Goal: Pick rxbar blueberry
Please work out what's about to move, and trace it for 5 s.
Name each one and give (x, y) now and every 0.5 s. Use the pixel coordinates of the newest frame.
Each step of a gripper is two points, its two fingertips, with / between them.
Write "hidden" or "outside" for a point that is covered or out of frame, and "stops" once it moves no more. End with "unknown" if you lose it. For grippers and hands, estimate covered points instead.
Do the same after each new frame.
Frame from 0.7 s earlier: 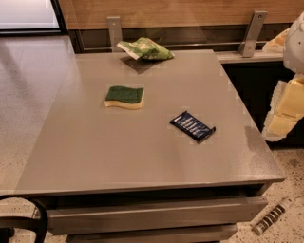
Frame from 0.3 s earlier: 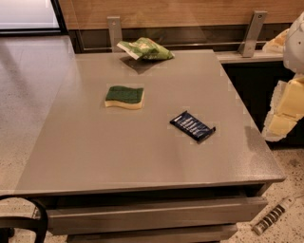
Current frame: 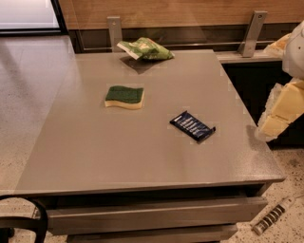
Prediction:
robot gripper: (259, 136)/(265, 51) (233, 127)/(258, 53) (212, 126)/(249, 61) (194, 132)/(239, 74) (182, 145)/(227, 93) (180, 145)/(225, 94) (180, 143)/(226, 98) (181, 142)/(226, 103) (179, 145)/(223, 108) (175, 148)/(218, 112) (176, 141)/(210, 114)

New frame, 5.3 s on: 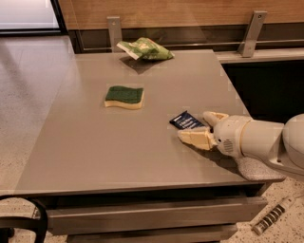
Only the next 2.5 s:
dark blue snack bar: (192, 127) (188, 128) (184, 130) (183, 120) (182, 110) (181, 104)
robot gripper: (180, 134)/(205, 115) (179, 134)/(197, 118) (178, 134)/(190, 121) (177, 125)/(189, 111) (177, 115)/(188, 101) (176, 109)/(187, 94)

